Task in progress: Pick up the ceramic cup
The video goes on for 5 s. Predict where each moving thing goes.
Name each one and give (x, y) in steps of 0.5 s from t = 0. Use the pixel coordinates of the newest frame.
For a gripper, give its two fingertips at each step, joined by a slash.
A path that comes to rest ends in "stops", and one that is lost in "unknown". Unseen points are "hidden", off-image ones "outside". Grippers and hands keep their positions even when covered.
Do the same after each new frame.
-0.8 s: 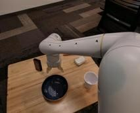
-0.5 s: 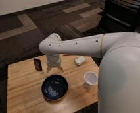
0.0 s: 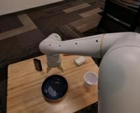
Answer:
robot's right gripper: (49, 74)/(63, 73) (49, 74)/(63, 73) (49, 74)/(63, 73) (49, 74)/(63, 73) (49, 74)/(63, 73) (49, 74)/(63, 73) (52, 73)/(66, 72) (60, 71)/(74, 72) (72, 74)/(86, 78) (77, 75)/(90, 79) (77, 77)/(90, 80)

